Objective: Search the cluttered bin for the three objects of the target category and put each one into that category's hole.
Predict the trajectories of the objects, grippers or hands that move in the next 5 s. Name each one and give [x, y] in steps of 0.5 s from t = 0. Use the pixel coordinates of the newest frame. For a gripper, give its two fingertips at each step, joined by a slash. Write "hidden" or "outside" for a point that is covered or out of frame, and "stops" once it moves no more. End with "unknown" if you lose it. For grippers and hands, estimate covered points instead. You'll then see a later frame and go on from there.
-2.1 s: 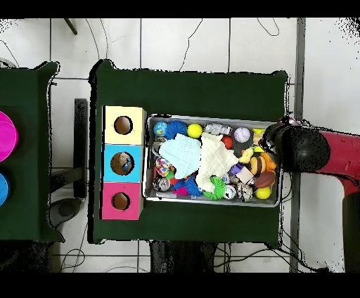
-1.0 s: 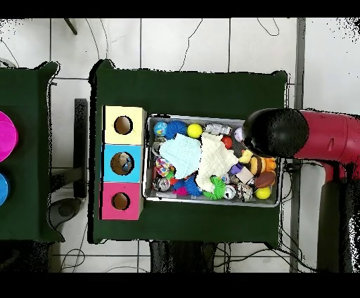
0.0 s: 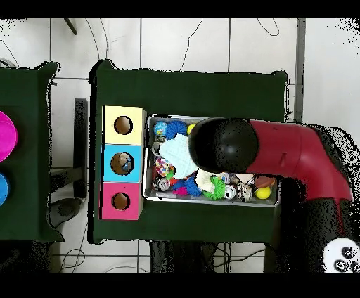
gripper: [221, 141]/[223, 139] [194, 144]/[196, 142] [172, 149]/[174, 147] [153, 155]/[155, 153] [139, 161]/[141, 159] [126, 164]/[128, 163] [122, 169]/[124, 167] [124, 173]/[126, 172] [126, 171]/[127, 169] [123, 164]/[124, 163] [117, 165]/[119, 163]

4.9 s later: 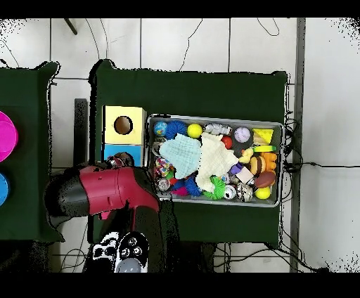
gripper: [117, 165]/[119, 163] [122, 167]/[123, 166] [122, 165]/[123, 164] [120, 159]/[121, 157] [120, 157]/[121, 156] [120, 158]/[122, 157] [116, 161]/[125, 154] [113, 162]/[122, 155] [114, 163]/[124, 156] [141, 155]/[152, 149] [185, 147]/[198, 143]

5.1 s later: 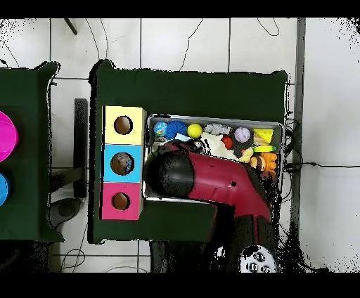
gripper: [185, 147]/[198, 143] [227, 149]/[242, 147] [236, 164]/[251, 163] [221, 168]/[235, 165] [222, 176]/[234, 172] [231, 186]/[243, 183] [228, 187]/[239, 183] [221, 181]/[232, 177] [217, 183]/[227, 179] [212, 177]/[221, 173] [209, 170]/[218, 166]

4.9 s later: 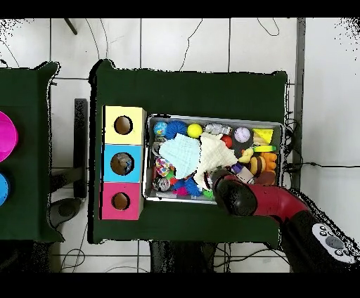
cream cloth: [214, 159] [212, 157] [210, 155] [208, 150] [206, 148] [206, 147] [206, 147] [206, 147] [203, 146] [197, 147] [195, 149]
gripper: [209, 171]/[219, 167] [205, 169]/[215, 165] [200, 167]/[210, 162] [200, 157]/[209, 152] [198, 155]/[208, 150] [198, 155]/[208, 149] [203, 153]/[203, 152] [203, 153]/[203, 153] [203, 149]/[203, 149] [195, 148]/[195, 148] [193, 150]/[193, 150]

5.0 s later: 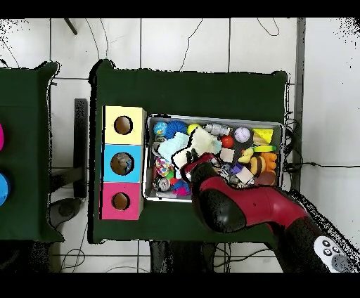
cream cloth: [195, 149] [196, 152] [202, 157] [208, 158] [217, 156] [225, 153] [227, 150] [227, 149] [227, 149] [227, 148] [237, 152]
gripper: [193, 150]/[193, 150] [204, 155]/[204, 155] [213, 163]/[213, 163] [224, 164]/[224, 164] [237, 160]/[237, 160] [247, 159]/[247, 159] [249, 163]/[249, 163] [246, 165]/[246, 165] [243, 166]/[243, 166] [248, 162]/[248, 162] [266, 166]/[266, 166]

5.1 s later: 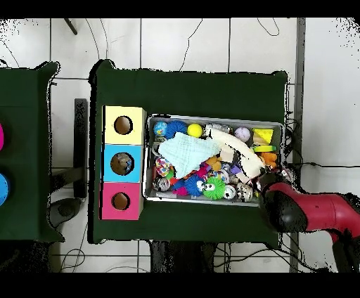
gripper: [268, 167]/[268, 167] [262, 165]/[263, 165] [254, 165]/[264, 159] [251, 165]/[261, 160] [246, 163]/[256, 159] [230, 160]/[240, 155] [215, 164]/[225, 159] [202, 158]/[212, 152] [195, 149]/[205, 142] [181, 156]/[190, 149] [179, 161]/[186, 153]

